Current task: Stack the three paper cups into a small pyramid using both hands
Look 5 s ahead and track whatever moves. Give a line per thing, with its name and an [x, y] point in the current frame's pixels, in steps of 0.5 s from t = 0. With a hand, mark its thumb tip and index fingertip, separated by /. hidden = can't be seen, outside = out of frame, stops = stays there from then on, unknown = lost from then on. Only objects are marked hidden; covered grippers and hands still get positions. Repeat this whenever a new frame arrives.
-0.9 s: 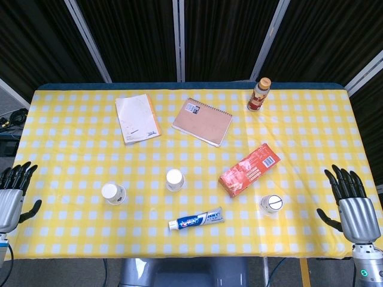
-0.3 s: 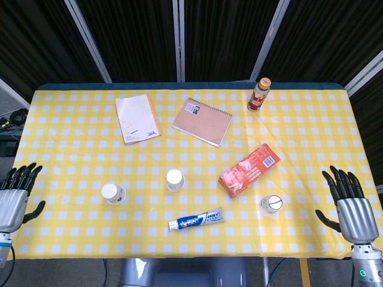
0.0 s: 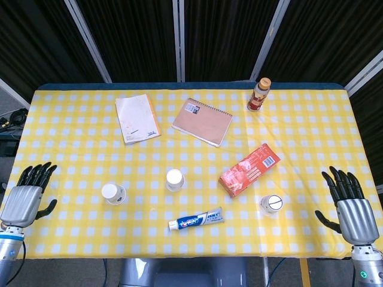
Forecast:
white paper cup: [114, 193] [114, 193] [115, 193] [119, 188] [140, 175] [167, 178] [173, 187] stops
white paper cup: [175, 179] [175, 179] [175, 179] [175, 179] [177, 180] [186, 184] [192, 187] stops
left robot hand: [56, 200]/[56, 166] [86, 197]/[92, 170] [105, 199]/[111, 178] [112, 195]/[118, 176] [133, 181]/[140, 164] [161, 184]/[169, 167] [164, 193]/[174, 173] [153, 194]/[168, 160] [84, 196]/[87, 158] [72, 198]/[72, 159] [70, 199]/[69, 159]
right robot hand: [316, 211]/[322, 172] [314, 213]/[320, 173] [315, 213]/[322, 173] [315, 213]/[322, 174] [319, 211]/[329, 171] [321, 210]/[331, 169] [319, 211]/[329, 171] [318, 212]/[327, 172] [296, 224]/[293, 185] [276, 215]/[271, 184] [275, 213]/[270, 187]

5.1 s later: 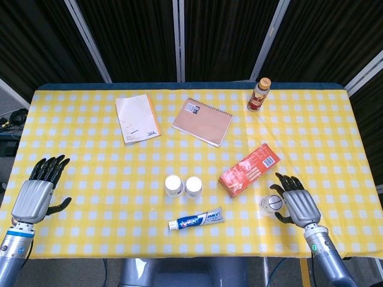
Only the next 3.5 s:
white paper cup with black line: [271, 204] [270, 203] [254, 194] [221, 188] [190, 187] [185, 182] stops
left robot hand: [70, 199]/[69, 159] [69, 198]/[68, 158] [67, 197]/[66, 157] [66, 196]/[64, 156] [66, 195]/[63, 155] stops
right robot hand: [276, 213]/[271, 187] [276, 210]/[273, 191] [262, 203]/[258, 183] [230, 198]/[223, 176] [198, 195]/[190, 175] [191, 189]/[184, 169] [191, 190]/[184, 170] [192, 191]/[181, 160]

